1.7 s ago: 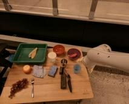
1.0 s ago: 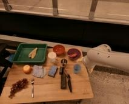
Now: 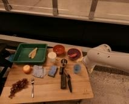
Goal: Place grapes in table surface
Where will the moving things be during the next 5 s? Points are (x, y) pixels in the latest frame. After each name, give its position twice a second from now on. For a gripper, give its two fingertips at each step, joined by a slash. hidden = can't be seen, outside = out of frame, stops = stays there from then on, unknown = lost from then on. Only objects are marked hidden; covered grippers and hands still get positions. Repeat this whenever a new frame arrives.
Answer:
robot's right gripper: (79, 62)/(91, 71) (79, 61)/(91, 70) (72, 60)/(85, 68) (58, 61)/(72, 67) (51, 63)/(65, 67) (48, 62)/(62, 65) (34, 62)/(48, 63) (22, 66)/(37, 65) (21, 67)/(36, 65) (14, 72)/(30, 69) (13, 74)/(30, 71)

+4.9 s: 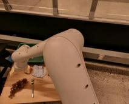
bunch of dark red grapes: (18, 87) (18, 87) (18, 87) (18, 87) (16, 87) (19, 83) (24, 76) (26, 71) (23, 72) (17, 77) (14, 84)
robot's right gripper: (13, 74)/(30, 71) (13, 76)/(29, 73) (14, 83)/(30, 81) (16, 85)/(27, 83) (21, 84)/(23, 84) (24, 80)/(25, 80) (28, 73)/(29, 73) (32, 67)/(32, 67) (28, 69)/(29, 69) (19, 74)/(20, 74) (14, 81)/(23, 80)

